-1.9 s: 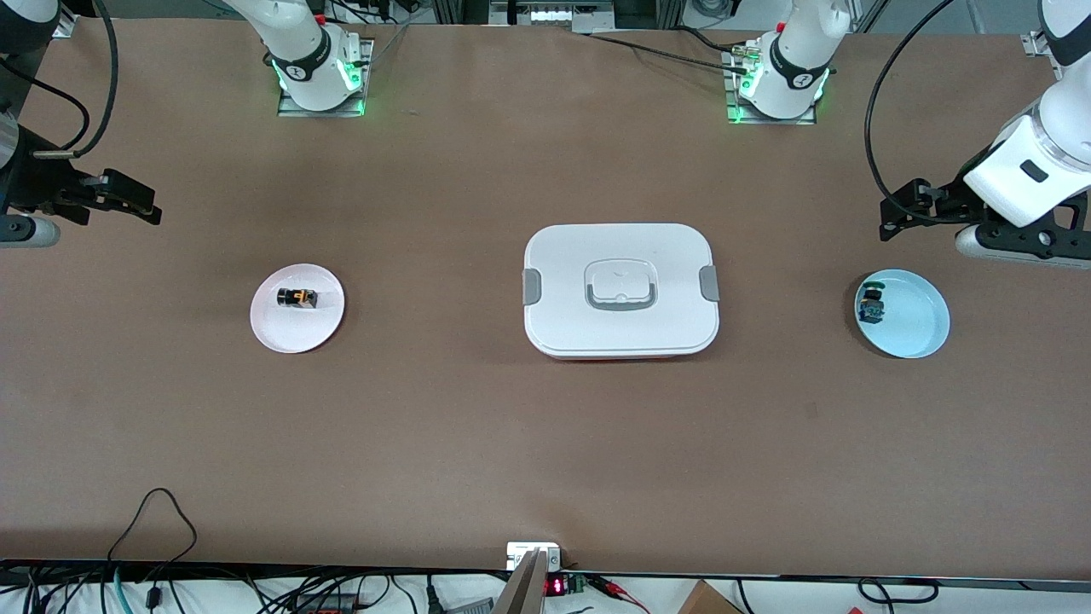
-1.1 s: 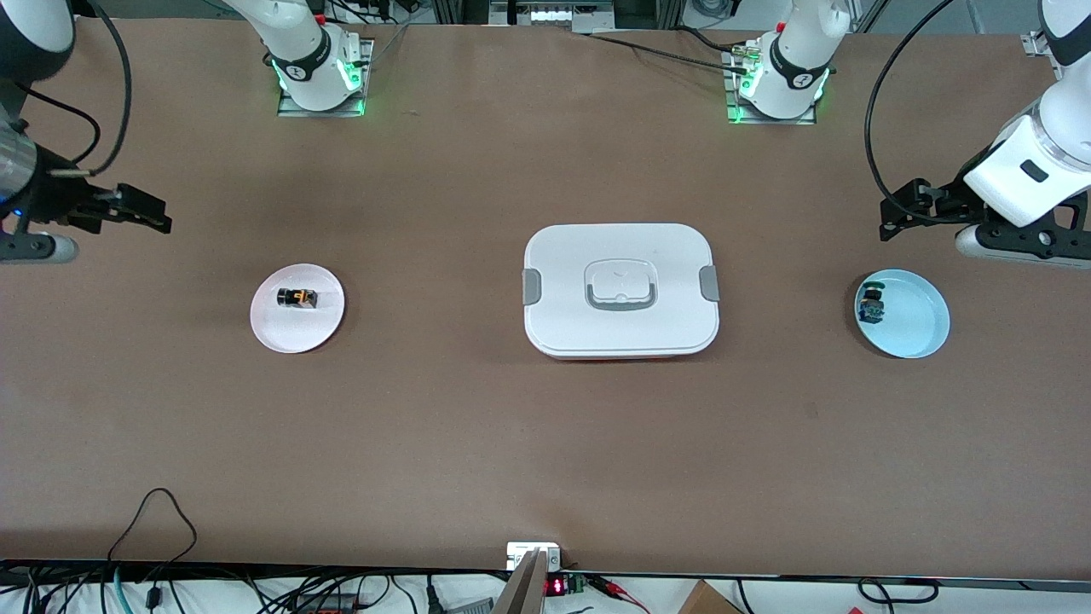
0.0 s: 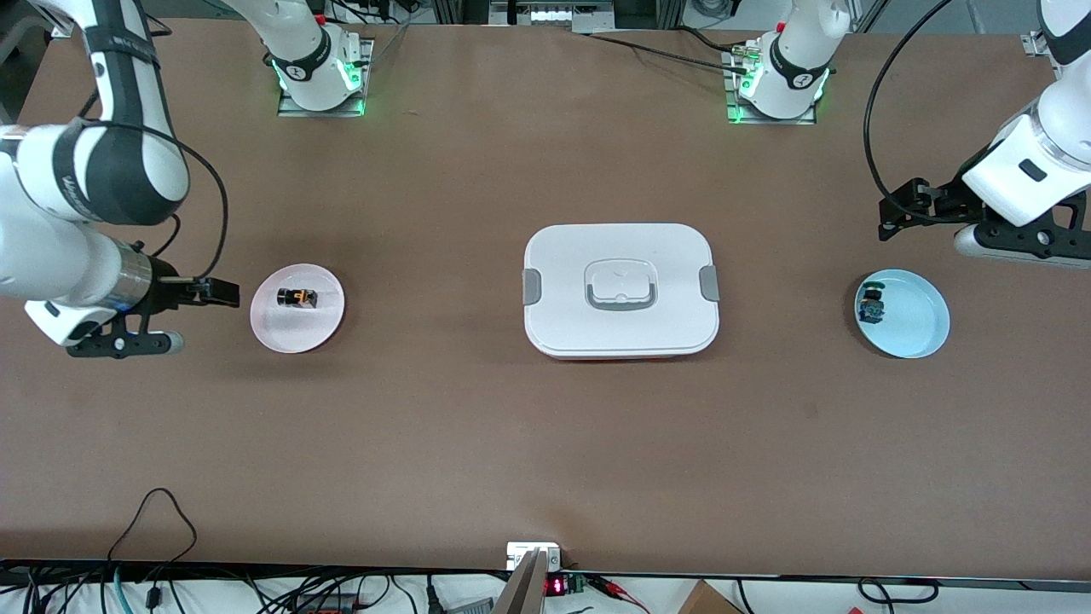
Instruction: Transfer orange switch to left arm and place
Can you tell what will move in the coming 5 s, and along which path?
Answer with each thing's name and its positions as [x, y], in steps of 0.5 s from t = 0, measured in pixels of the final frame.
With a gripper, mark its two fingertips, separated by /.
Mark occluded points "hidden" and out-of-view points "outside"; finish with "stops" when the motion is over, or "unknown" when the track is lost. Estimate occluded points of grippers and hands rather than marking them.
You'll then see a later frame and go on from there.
robot's right gripper: [178, 301]/[233, 299] [223, 311]/[272, 309] [250, 309]/[297, 305] [259, 307]/[306, 301] [267, 303]/[313, 300] [271, 298]/[317, 296] [271, 294]/[316, 292] [274, 292]/[318, 290] [280, 292]/[314, 290] [277, 293]/[311, 291] [253, 296]/[291, 295]

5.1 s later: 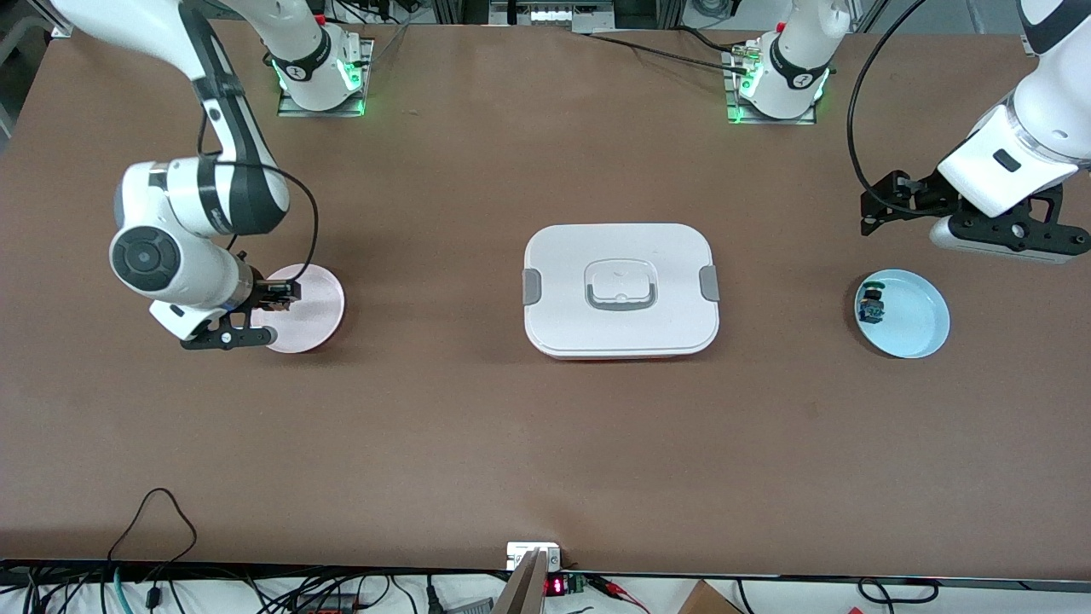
orange and black switch: [280, 295] [296, 288] [350, 267] [438, 240] [532, 213] [594, 196] [604, 195] [613, 194] stops
robot's left gripper: [865, 230]/[934, 240] [865, 229]/[934, 240] [865, 229]/[934, 240] [864, 226]/[934, 236] [869, 225]/[938, 234] [874, 225]/[944, 233] [850, 203]/[912, 216] [777, 196]/[781, 214] [685, 213]/[684, 223] [646, 178]/[650, 192] [637, 171]/[641, 184]
robot's right gripper: [249, 295]/[288, 293] [264, 304]/[305, 284] [336, 295]/[360, 253] [448, 251]/[453, 198] [551, 242]/[549, 188] [609, 231]/[610, 176] [617, 234]/[619, 178] stops

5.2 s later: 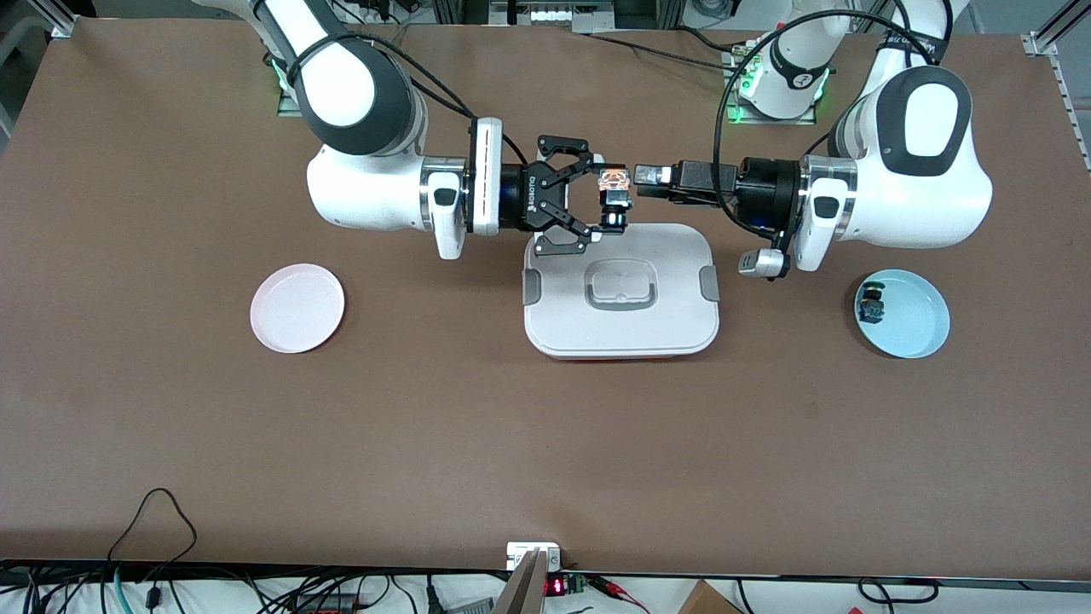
orange and black switch: [615, 194] [614, 194] [614, 196] [614, 196] [624, 204] [745, 232] [841, 264] [936, 296] [933, 308] [923, 318] [921, 321]
robot's left gripper: [636, 174]/[638, 187] [622, 179]/[624, 189] [612, 184]/[613, 188] [612, 184]/[613, 188] [622, 192]/[624, 196] [739, 220]/[743, 224] [859, 241]/[871, 244] [930, 287]/[949, 289] [919, 311]/[937, 312] [908, 317]/[925, 317] [907, 315]/[924, 315]
robot's right gripper: [625, 230]/[627, 175] [625, 230]/[627, 175] [624, 231]/[626, 176] [624, 232]/[625, 175] [616, 240]/[618, 167] [560, 275]/[568, 202] [445, 303]/[449, 234] [404, 296]/[414, 234] [377, 288]/[402, 249] [323, 287]/[365, 264] [237, 261]/[292, 250]

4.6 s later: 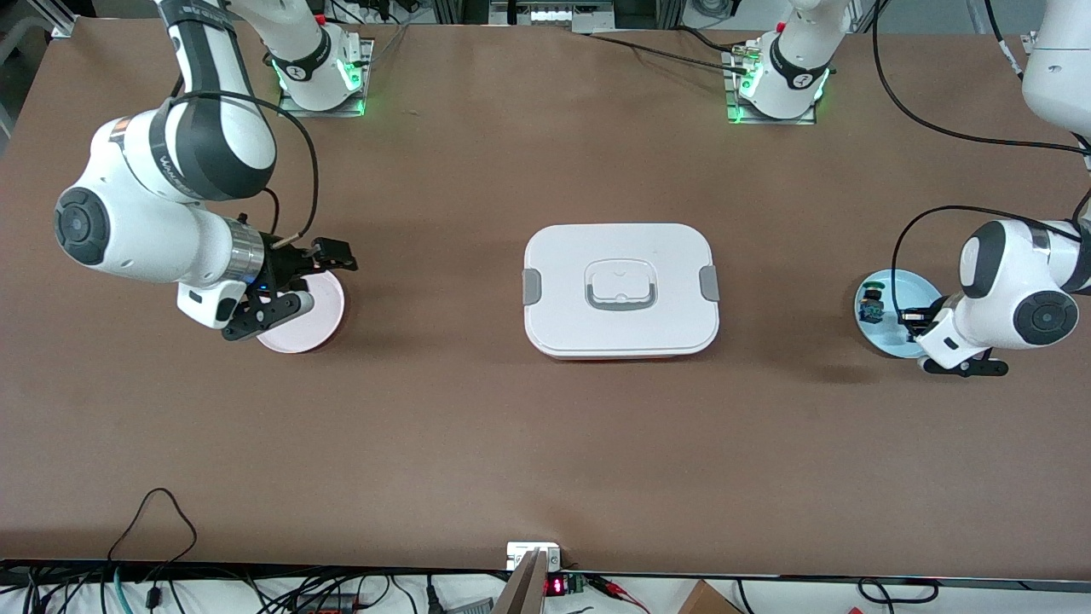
robot's left gripper: [907, 317]/[924, 317] [909, 314]/[926, 314] [909, 313]/[931, 314] [931, 337]/[985, 336] [982, 343]/[1052, 346] [972, 314]/[1046, 322] [964, 258]/[1043, 265] [982, 216]/[1051, 217] [962, 208]/[1028, 209] [957, 201]/[1023, 203] [973, 189]/[1043, 191]
robot's right gripper: [307, 283]/[352, 263] [215, 257]/[273, 247] [119, 249]/[187, 243] [116, 255]/[181, 254] [122, 239]/[187, 239] [110, 241]/[176, 241] [110, 242]/[177, 241] [103, 239]/[170, 239] [89, 205]/[157, 206] [108, 196]/[173, 196] [92, 181]/[160, 181]

